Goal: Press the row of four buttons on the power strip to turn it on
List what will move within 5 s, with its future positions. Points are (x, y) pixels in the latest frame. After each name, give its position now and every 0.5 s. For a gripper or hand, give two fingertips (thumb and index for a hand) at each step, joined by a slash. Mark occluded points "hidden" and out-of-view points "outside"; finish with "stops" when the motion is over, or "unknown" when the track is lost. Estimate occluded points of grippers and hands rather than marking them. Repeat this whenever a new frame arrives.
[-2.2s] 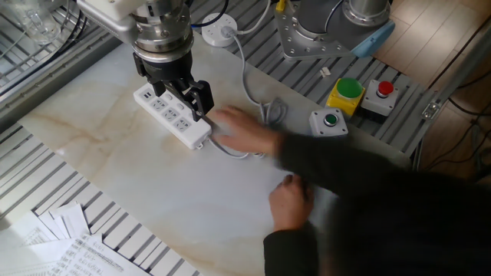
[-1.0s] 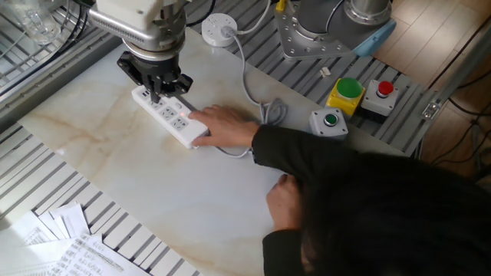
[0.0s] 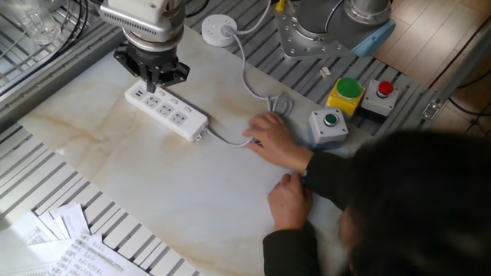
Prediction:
white power strip: (166, 110) (172, 114) (178, 118) (183, 124) (186, 130) (188, 135) (184, 137) (178, 137) (173, 137) (170, 137) (166, 136)
hand on the right: (247, 145)/(243, 134) (246, 151)/(243, 142) (245, 154)/(244, 146) (248, 158)/(246, 151) (253, 162)/(248, 157) (255, 165)/(249, 161) (254, 167)/(248, 164) (252, 167)/(246, 163) (246, 160)/(238, 153) (239, 152)/(227, 139) (235, 147)/(222, 133)
gripper: (153, 87)/(153, 87) (150, 88)/(150, 88) (162, 82)/(161, 81) (161, 72)/(161, 72) (152, 85)/(152, 85) (144, 83)/(144, 83) (143, 75)/(143, 75) (148, 77)/(147, 77) (146, 92)/(146, 92) (142, 101)/(142, 101) (141, 107)/(140, 107)

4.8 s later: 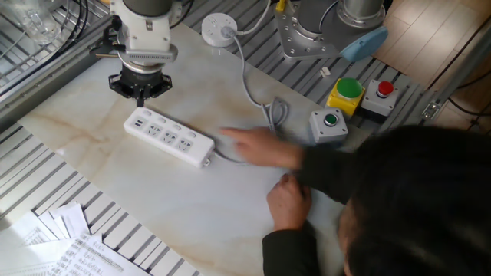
white power strip: (169, 137) (163, 135) (157, 133) (148, 130) (173, 142) (166, 140) (162, 139) (158, 137) stops
hand on the right: (235, 146)/(220, 130) (235, 149)/(225, 136) (235, 151)/(229, 142) (232, 151)/(229, 145) (248, 163)/(242, 159) (250, 158)/(246, 152) (247, 160)/(243, 154) (245, 161)/(240, 157) stops
gripper: (141, 105)/(140, 105) (142, 110)/(142, 110) (153, 110)/(153, 110) (186, 118)/(185, 118) (192, 124)/(192, 124) (190, 132)/(190, 131) (184, 135)/(184, 135) (180, 135)/(180, 135) (178, 134)/(178, 134) (179, 136)/(179, 136) (177, 125)/(177, 125)

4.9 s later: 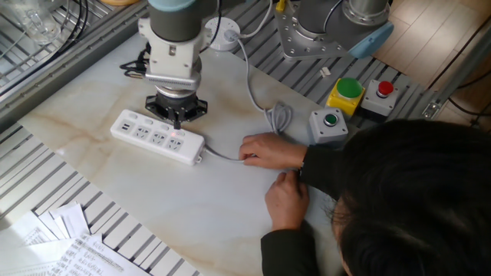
white power strip: (157, 137) (157, 137) (157, 137) (157, 137) (157, 137) (157, 137) (157, 137) (157, 137) (165, 139) (172, 142) (174, 143)
hand on the right: (244, 162)/(239, 157) (244, 162)/(239, 157) (244, 162)/(239, 157) (244, 162)/(239, 157) (244, 162)/(239, 157) (244, 162)/(239, 157) (244, 162)/(239, 157) (244, 162)/(239, 157) (252, 164)/(247, 160) (259, 165)/(254, 162) (261, 166)/(255, 163)
gripper: (178, 126)/(177, 126) (167, 123)/(166, 123) (162, 127)/(162, 127) (163, 131)/(163, 131) (159, 117)/(158, 117) (146, 117)/(146, 117) (144, 122)/(143, 122) (146, 123)/(146, 123) (147, 119)/(147, 119) (144, 114)/(143, 114) (147, 119)/(147, 119)

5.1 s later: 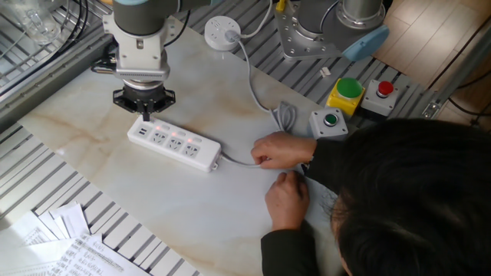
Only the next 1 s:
gripper: (147, 119)/(146, 119) (149, 123)/(148, 123) (155, 109)/(154, 109)

